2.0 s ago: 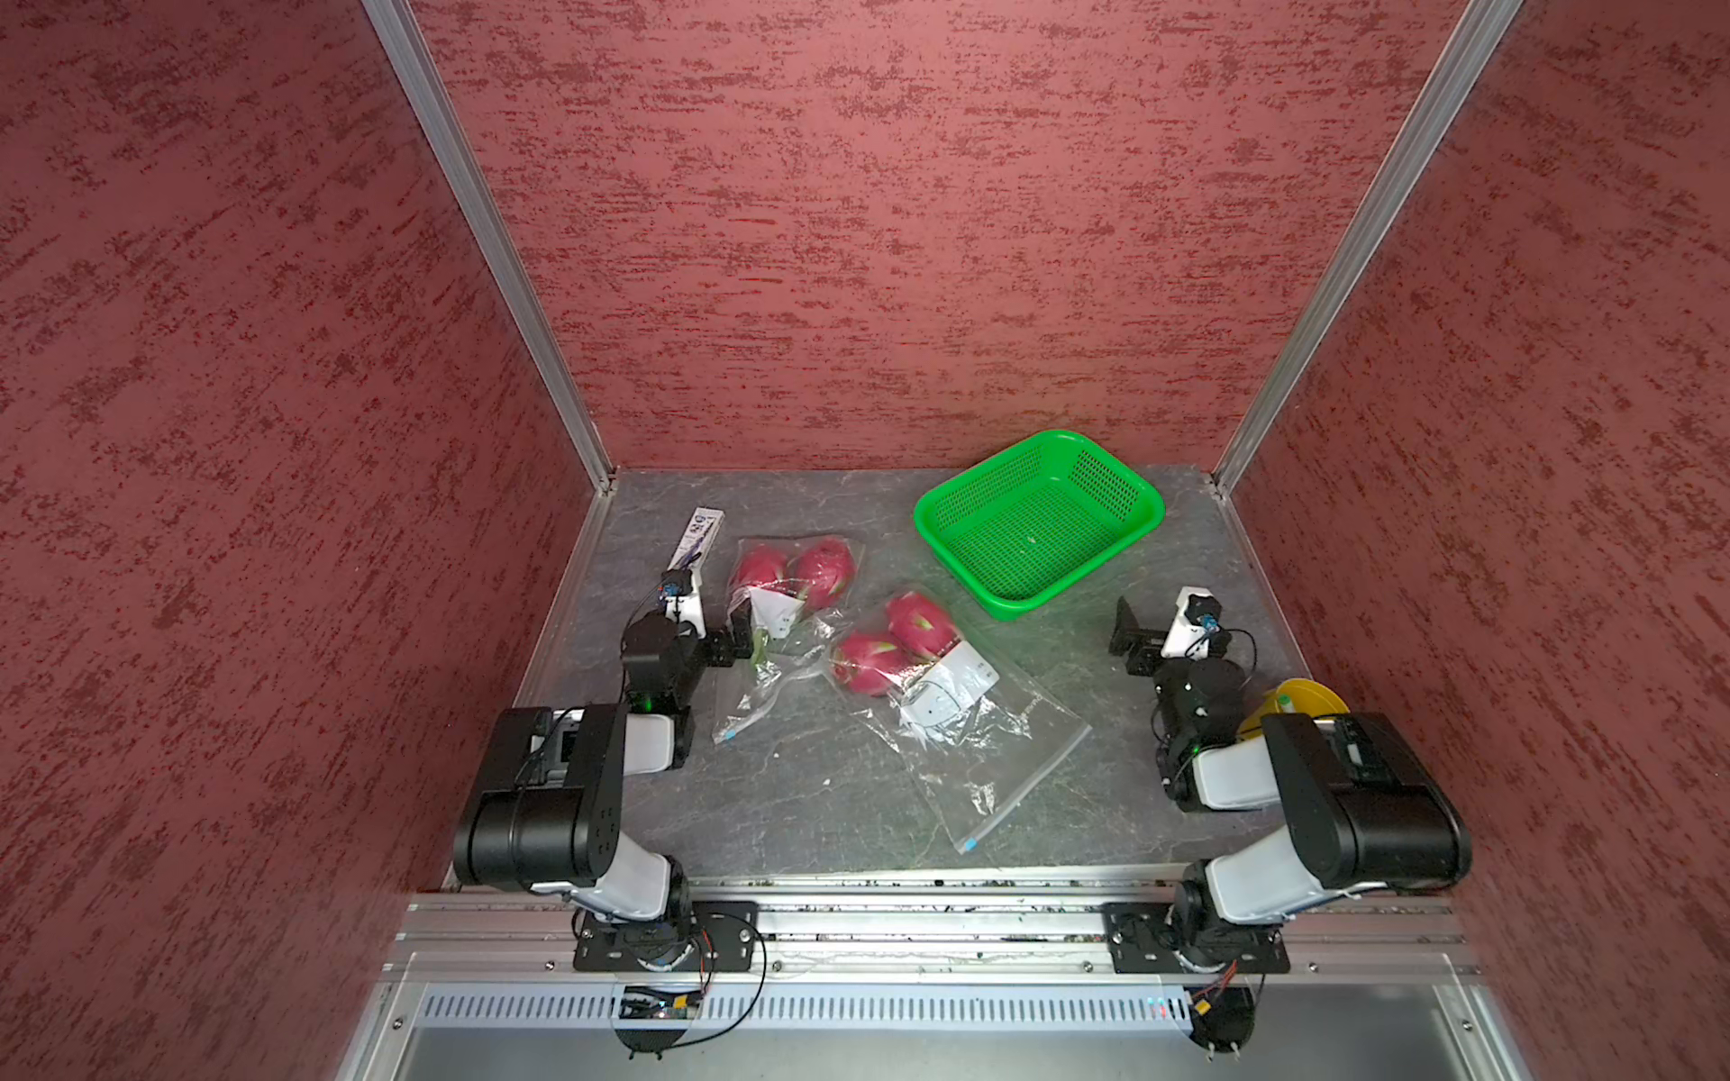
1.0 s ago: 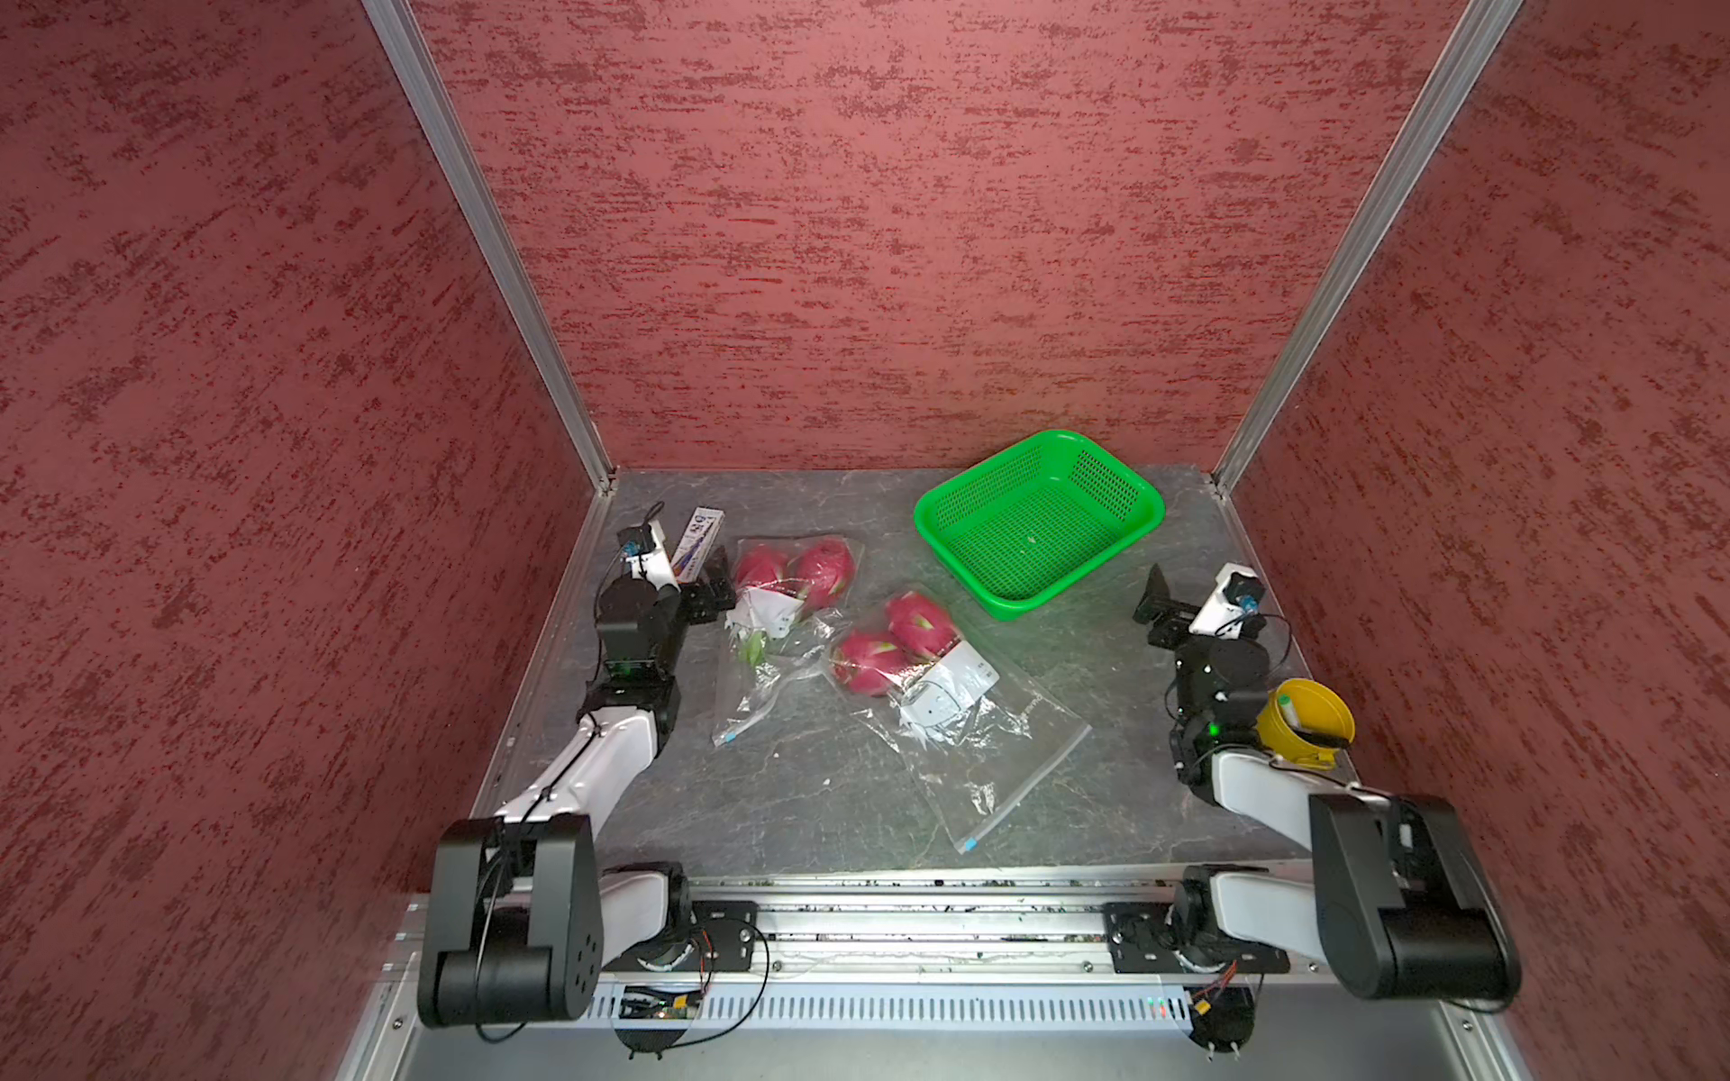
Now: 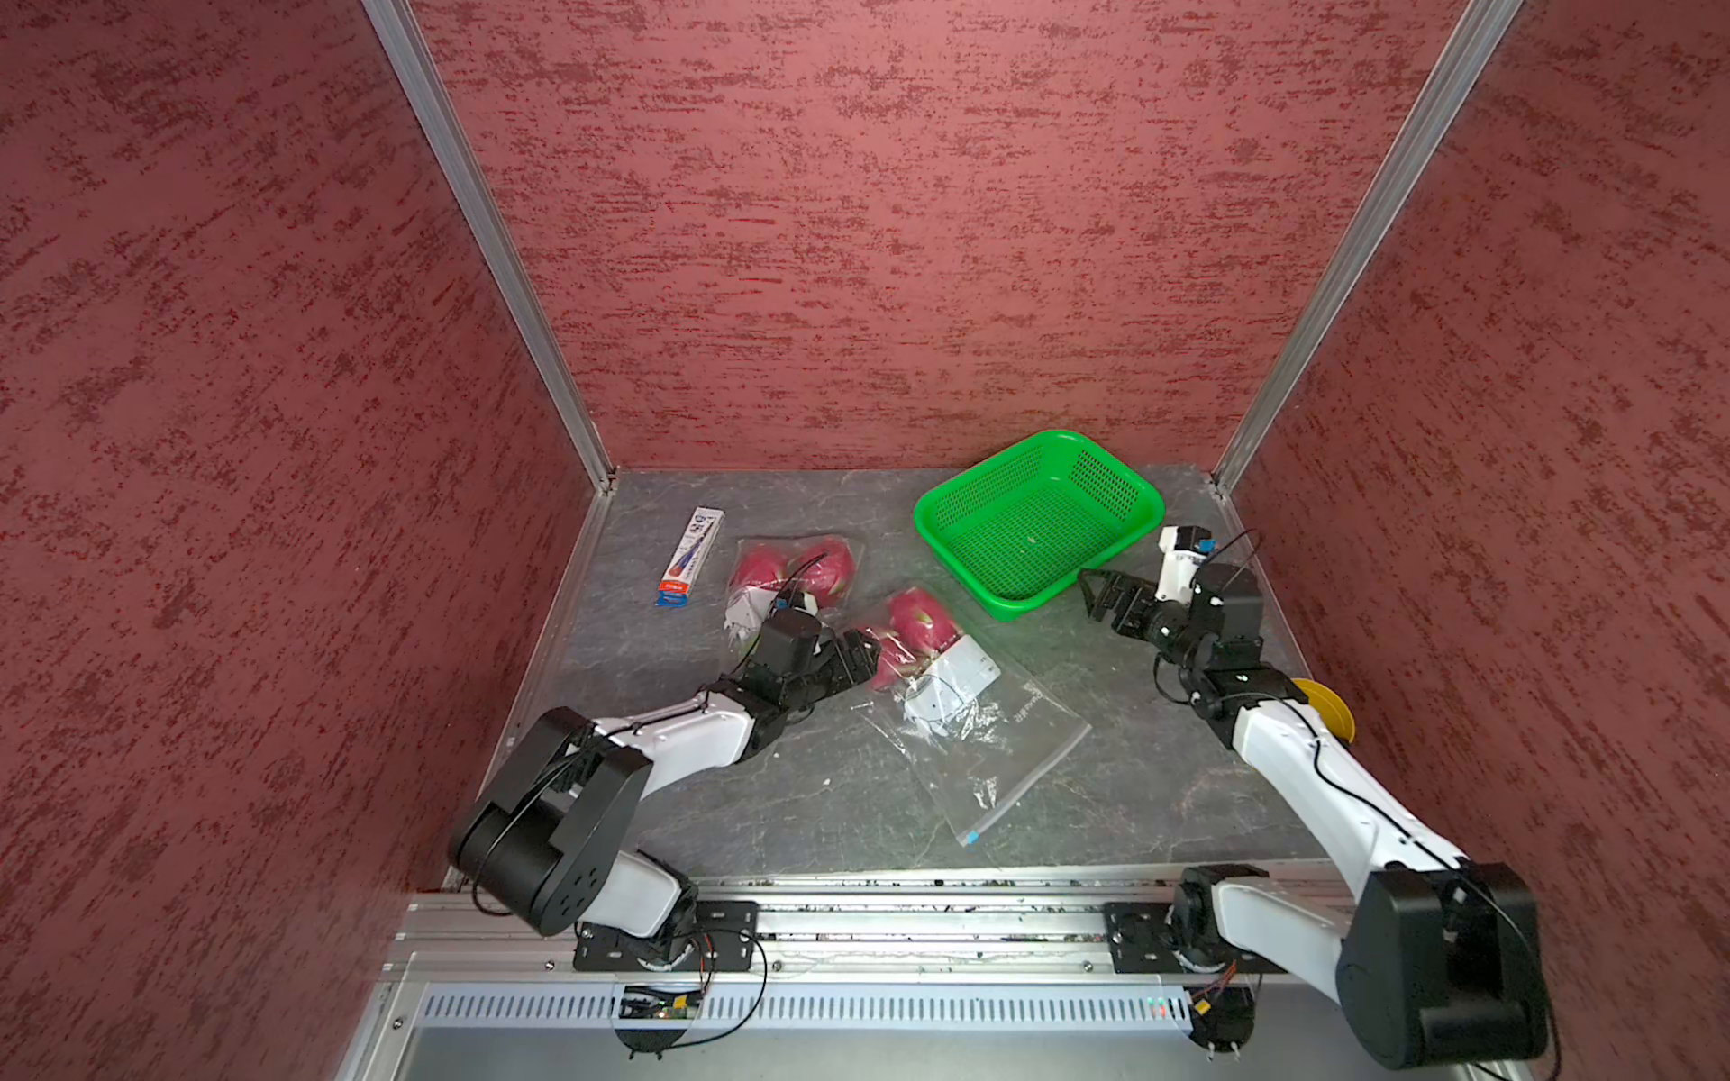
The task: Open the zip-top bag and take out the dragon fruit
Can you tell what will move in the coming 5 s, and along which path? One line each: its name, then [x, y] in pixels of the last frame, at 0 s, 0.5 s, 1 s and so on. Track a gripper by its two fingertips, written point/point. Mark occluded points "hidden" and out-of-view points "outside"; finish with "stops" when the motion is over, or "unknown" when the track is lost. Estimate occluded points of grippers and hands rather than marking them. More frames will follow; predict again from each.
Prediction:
clear zip-top bag with dragon fruit: [957, 713] [954, 684] [938, 689] [938, 691] [939, 692] [932, 661] [927, 646] [925, 646] [897, 626] [912, 617] [920, 608]
robot's left gripper: [832, 667]/[878, 647] [851, 620]/[889, 595] [849, 603]/[885, 576] [832, 676]/[877, 658] [872, 729]/[900, 717] [905, 660]/[905, 660] [896, 623]/[896, 623] [893, 617]/[893, 617] [858, 602]/[873, 581] [812, 517]/[827, 503] [848, 506]/[851, 509]
robot's right gripper: [1080, 574]/[1130, 589] [992, 624]/[1041, 623] [925, 698]/[970, 692] [912, 680]/[956, 674] [917, 666]/[962, 659] [948, 651]/[986, 634] [896, 709]/[932, 666] [901, 700]/[930, 655] [891, 659]/[892, 659] [905, 606]/[906, 605] [920, 586]/[921, 585]

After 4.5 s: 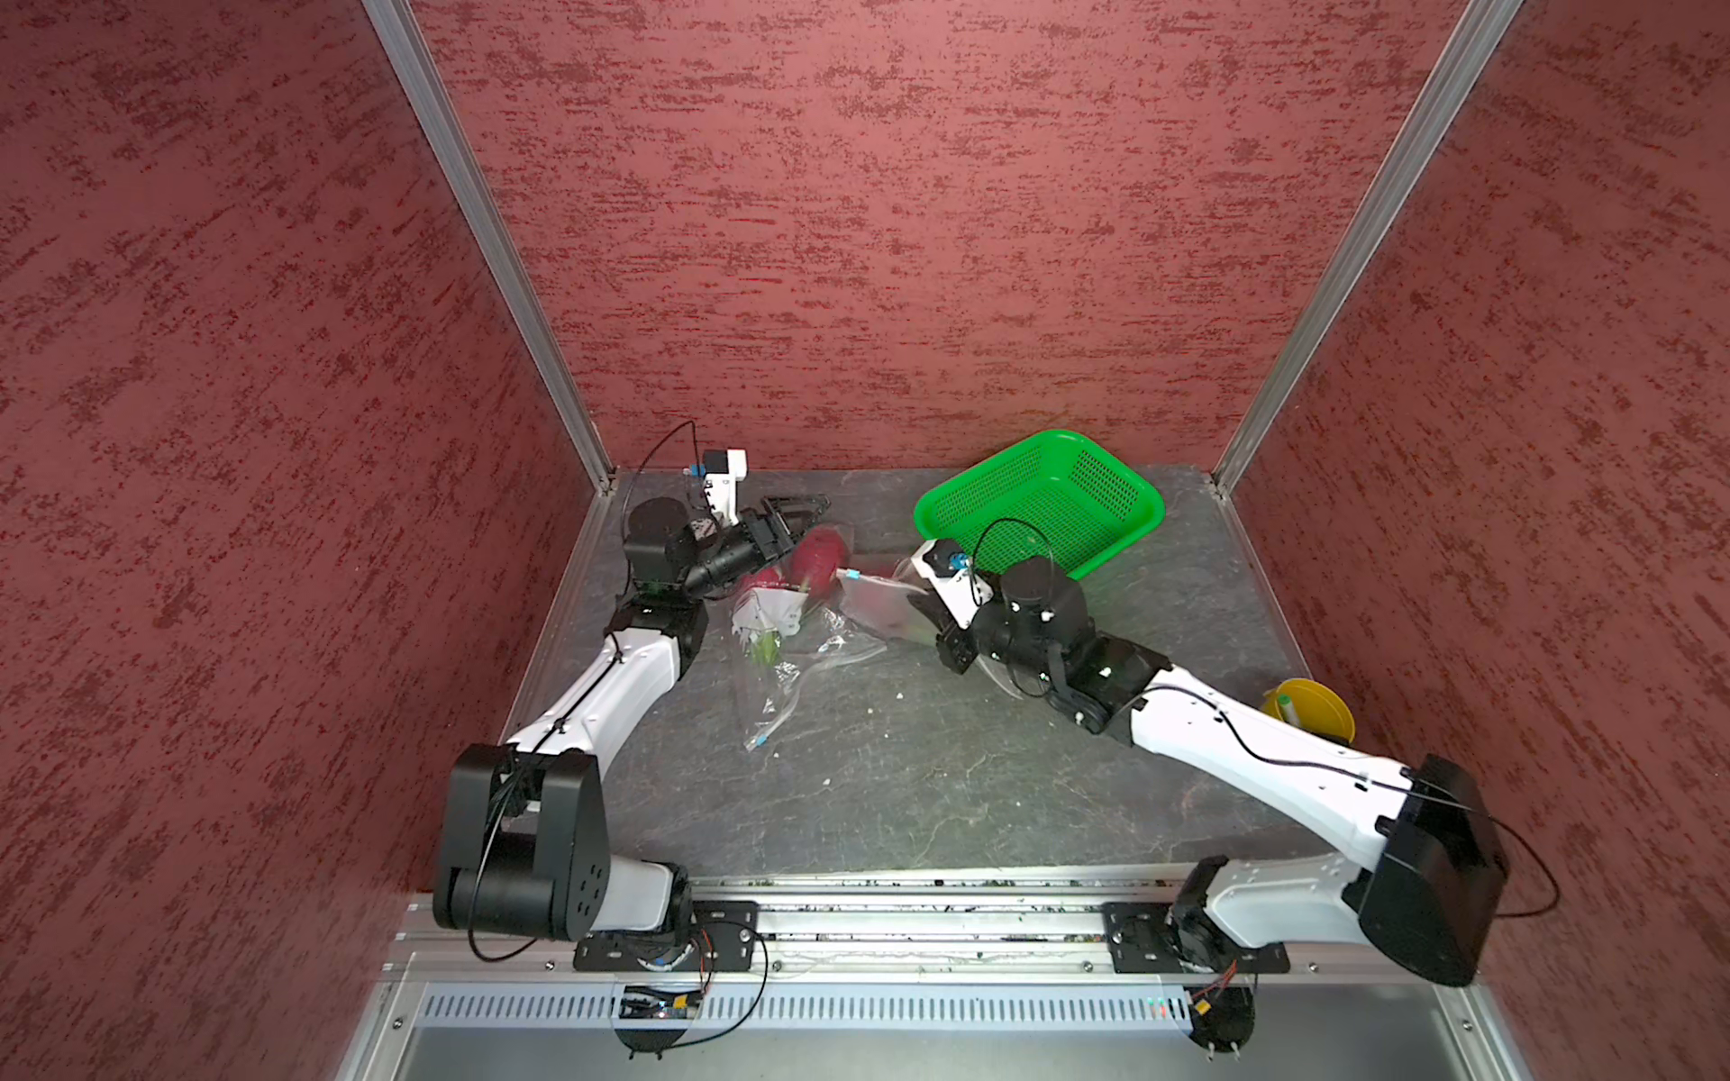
robot's left gripper: [813, 514]/[828, 501] [852, 508]/[855, 512] [871, 525]/[872, 534] [879, 527]/[879, 536] [886, 529]/[889, 544] stops
robot's right gripper: [908, 601]/[909, 601] [921, 585]/[922, 584] [939, 568]/[940, 567] [941, 565]/[942, 564] [942, 563]/[943, 562] [942, 565]/[943, 565] [941, 566]/[944, 564] [910, 542]/[927, 521] [896, 556]/[904, 542] [897, 554]/[898, 552] [912, 565]/[912, 564]

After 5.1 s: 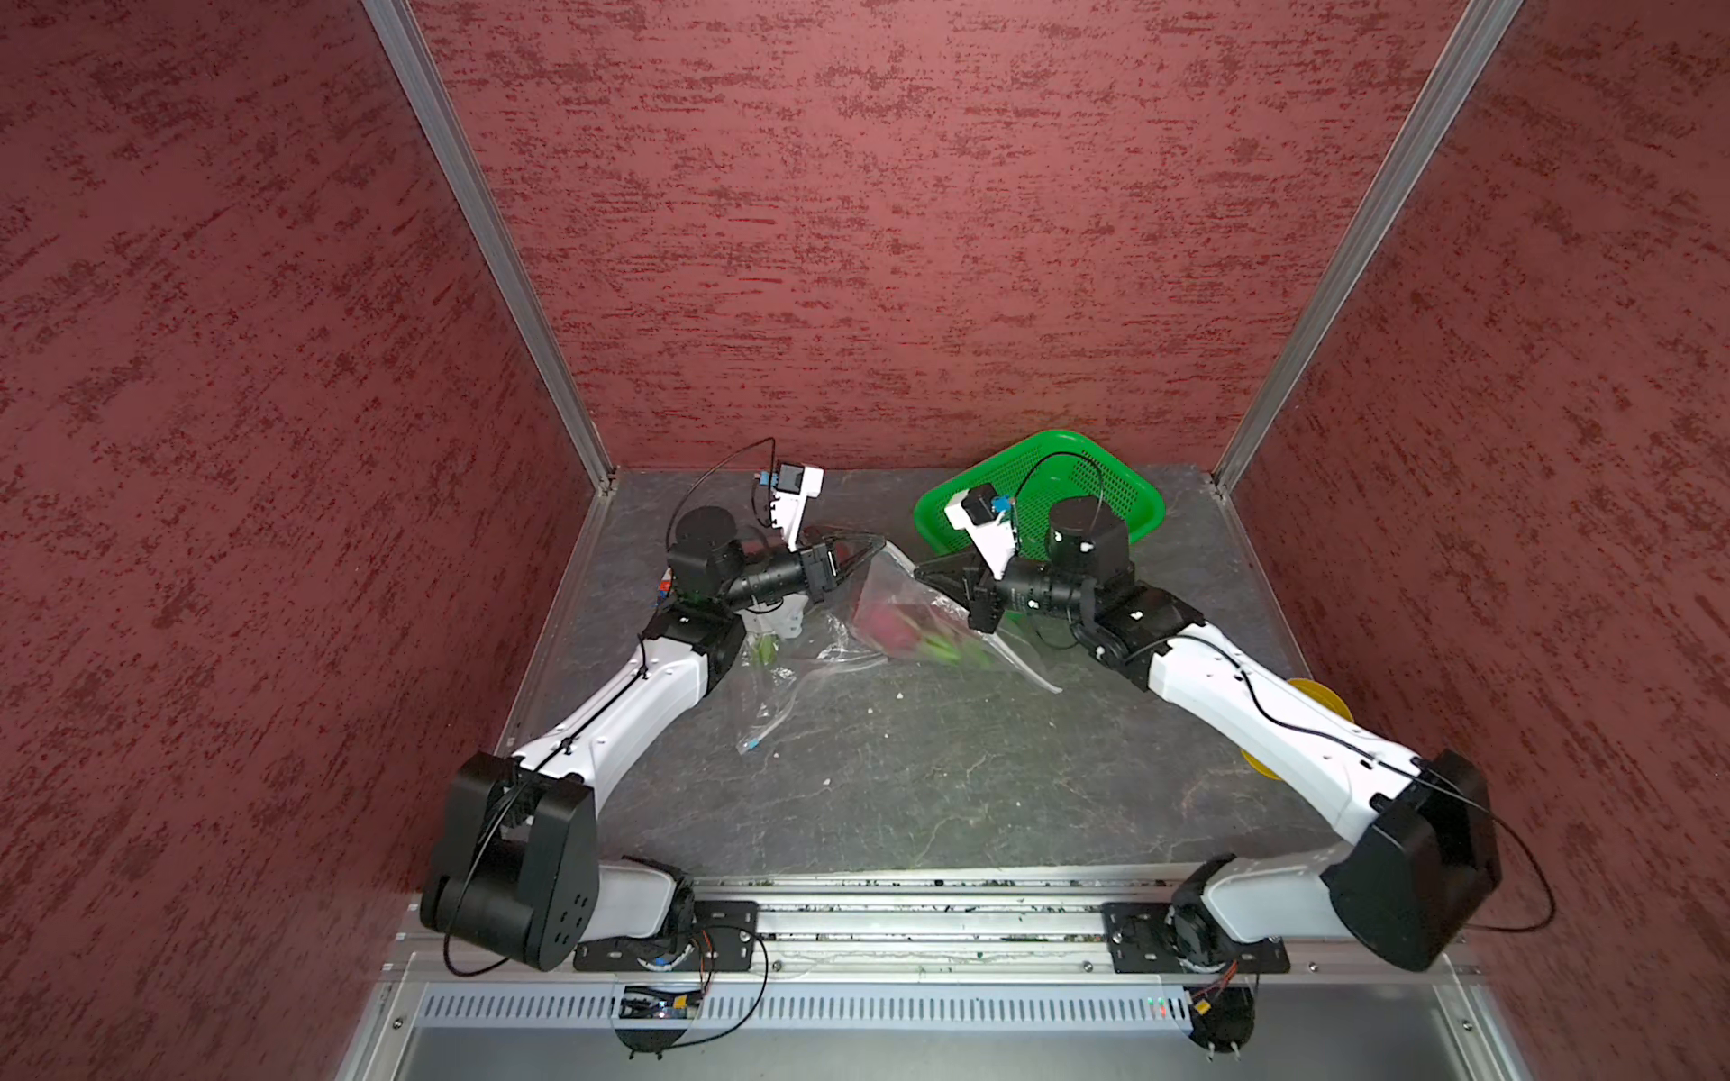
robot's left gripper: [881, 538]/[881, 538] [846, 526]/[846, 526] [842, 527]/[842, 527] [842, 524]/[842, 524] [859, 536]/[860, 536] [858, 537]/[858, 537] [848, 571]/[876, 577] [891, 596]/[912, 595] [881, 588]/[881, 588] stops
robot's right gripper: [918, 573]/[918, 572] [951, 614]/[952, 612] [981, 645]/[982, 644] [988, 649]/[992, 647] [932, 590]/[969, 558] [907, 614]/[924, 598] [905, 594]/[909, 591] [908, 598]/[911, 595] [909, 589]/[925, 577] [914, 576]/[942, 564] [877, 626]/[895, 616]

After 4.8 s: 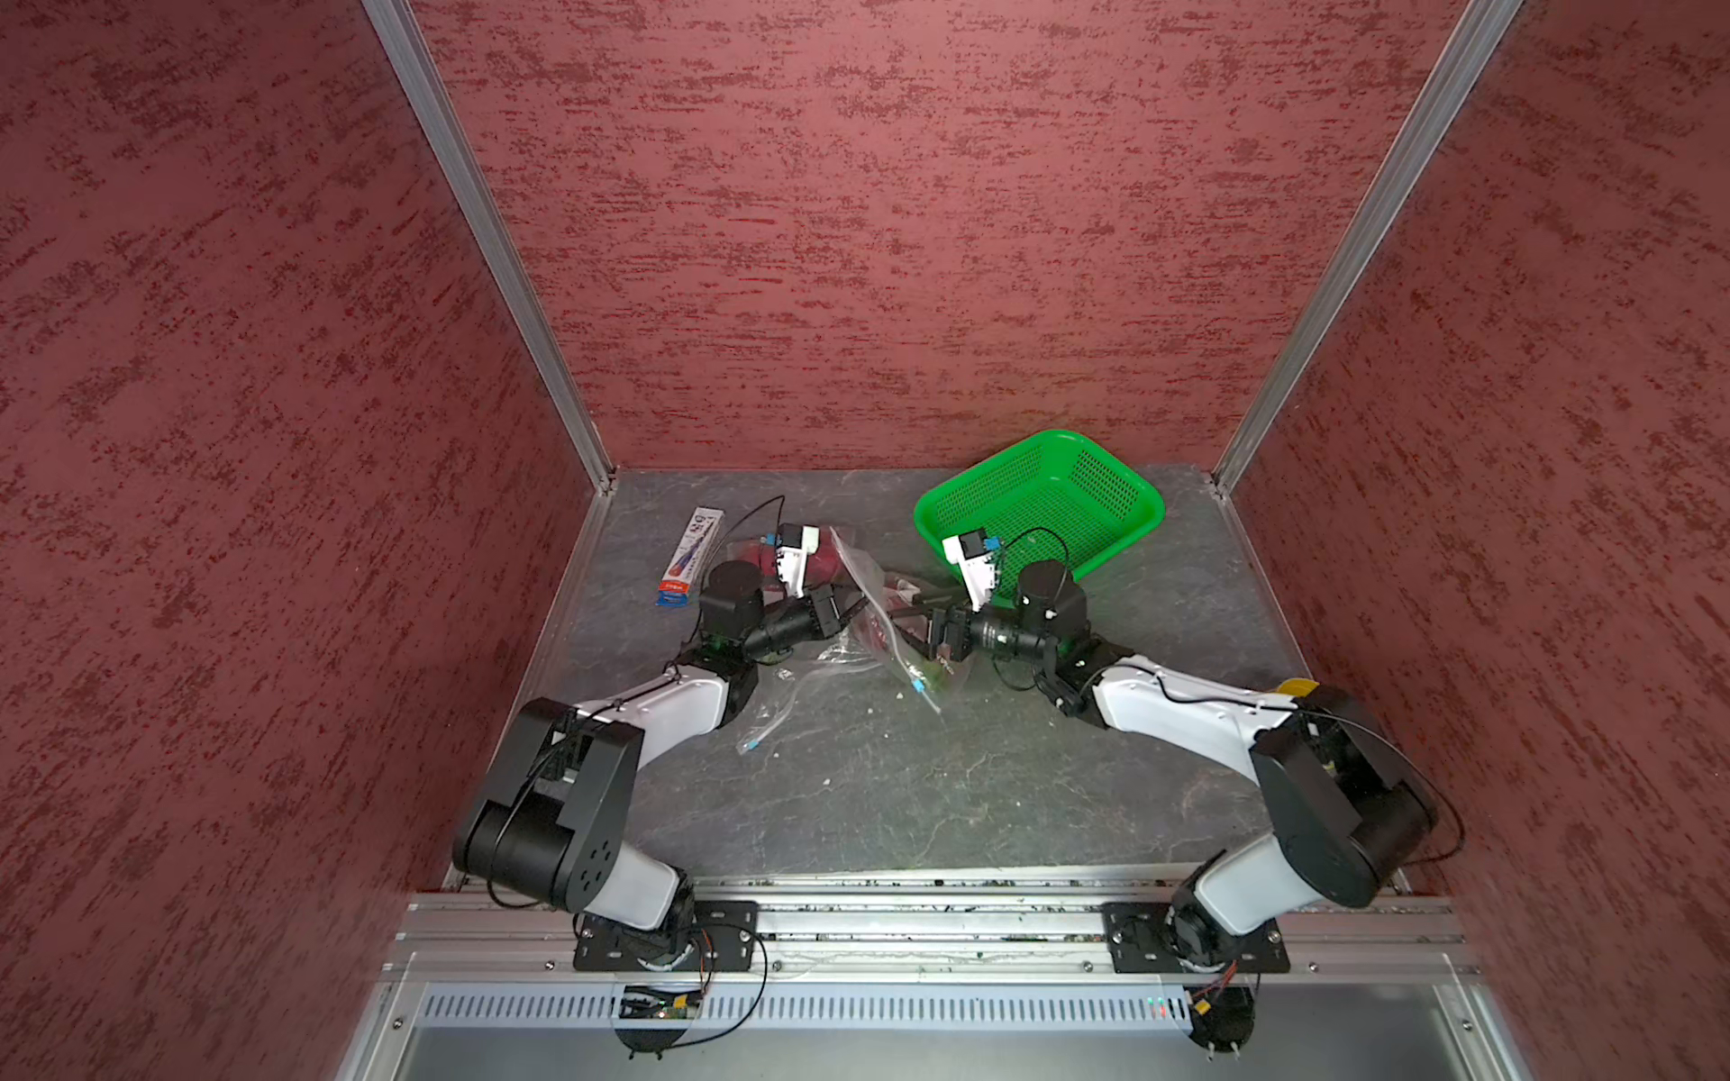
robot's left gripper: [874, 591]/[875, 591] [877, 587]/[877, 587] [859, 567]/[859, 567] [881, 538]/[881, 538] [887, 553]/[887, 553] [889, 555]/[889, 555] [882, 554]/[883, 554] [852, 555]/[852, 555] [842, 561]/[854, 557] [851, 533]/[873, 536] [857, 550]/[874, 550]
robot's right gripper: [885, 616]/[912, 602] [879, 624]/[885, 621] [888, 616]/[889, 616] [871, 604]/[893, 592] [888, 586]/[927, 565] [882, 587]/[890, 580] [893, 584]/[894, 583] [926, 590]/[927, 590] stops

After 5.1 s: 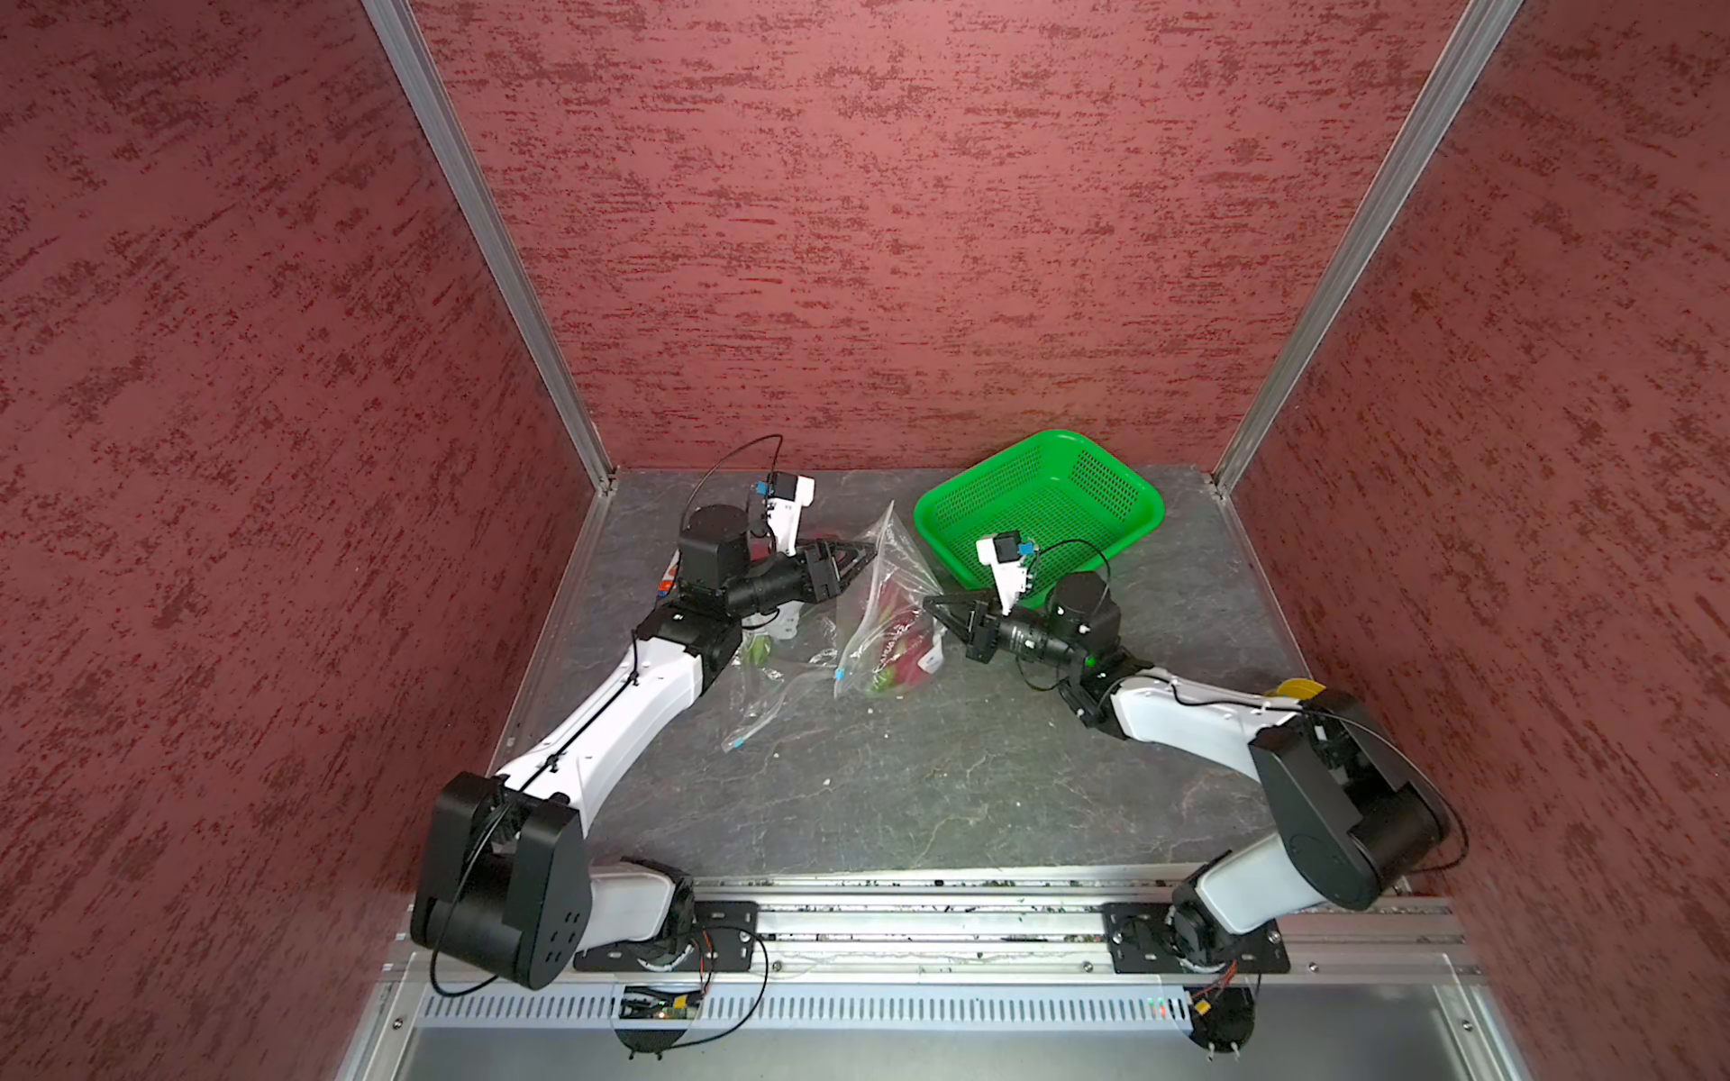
robot's left gripper: [858, 550]/[875, 550] [856, 550]/[876, 550] [860, 551]/[876, 551] [867, 558]/[875, 558] [872, 557]/[880, 558] [884, 561]/[884, 561] [887, 550]/[887, 550] [920, 552]/[920, 552] [912, 548]/[912, 548] [844, 531]/[844, 531] [860, 527]/[860, 527]
robot's right gripper: [927, 600]/[927, 599] [927, 601]/[927, 601] [927, 602]/[927, 601] [927, 603]/[927, 603] [927, 603]/[927, 603] [927, 604]/[928, 604] [930, 555]/[947, 545] [912, 547]/[924, 541] [920, 540]/[920, 540] [933, 523]/[934, 523] [962, 519]/[963, 519]

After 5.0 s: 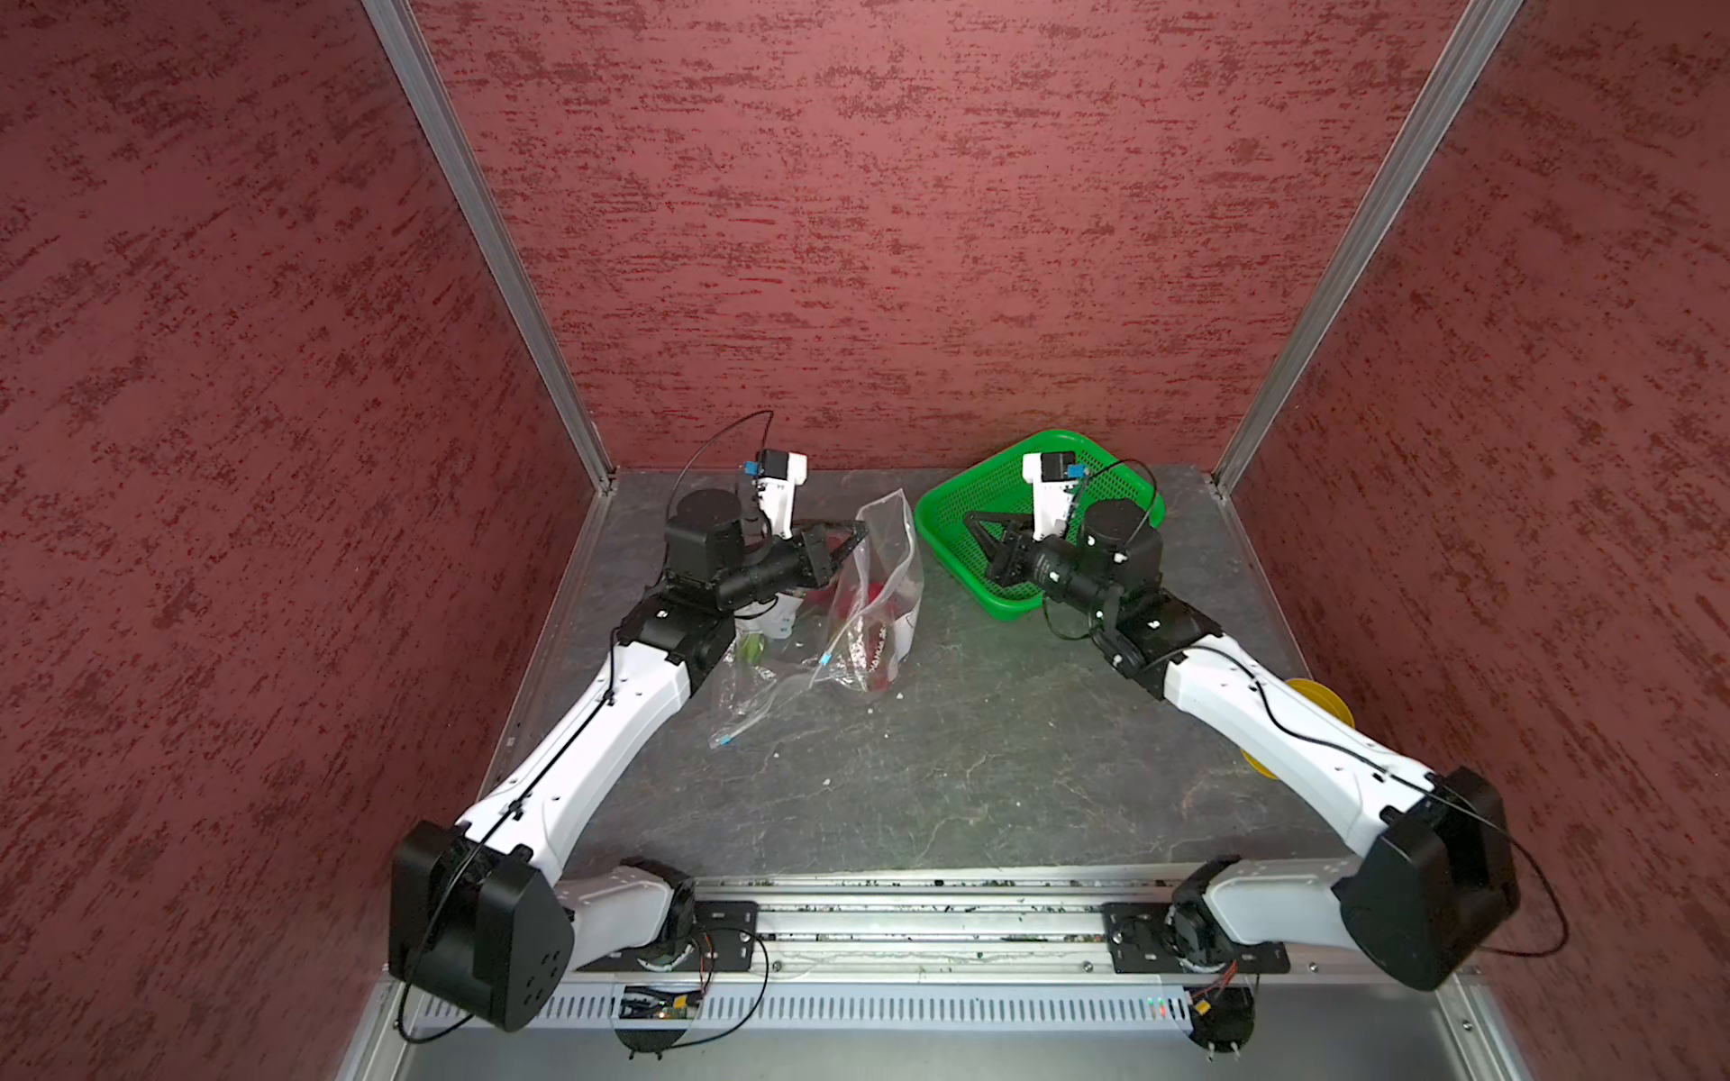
clear zip-top bag with dragon fruit: [873, 600] [887, 607] [900, 615] [908, 617] [911, 612] [905, 619] [908, 629] [913, 652] [924, 677] [927, 678] [929, 689]
robot's left gripper: [866, 528]/[867, 528] [915, 536]/[916, 536] [908, 535]/[908, 535] [910, 550]/[911, 550] [925, 538]/[925, 538] [932, 535]/[933, 535] [956, 546]/[957, 546] [847, 591]/[867, 584] [858, 649]/[874, 643] stops
robot's right gripper: [965, 518]/[966, 518] [932, 534]/[953, 535] [947, 572]/[948, 572] [986, 565]/[997, 566] [986, 518]/[990, 517] [919, 555]/[919, 555] [926, 574]/[927, 574] [929, 611]/[929, 611] [933, 659]/[943, 661] [933, 639]/[948, 641] [946, 669]/[952, 670]

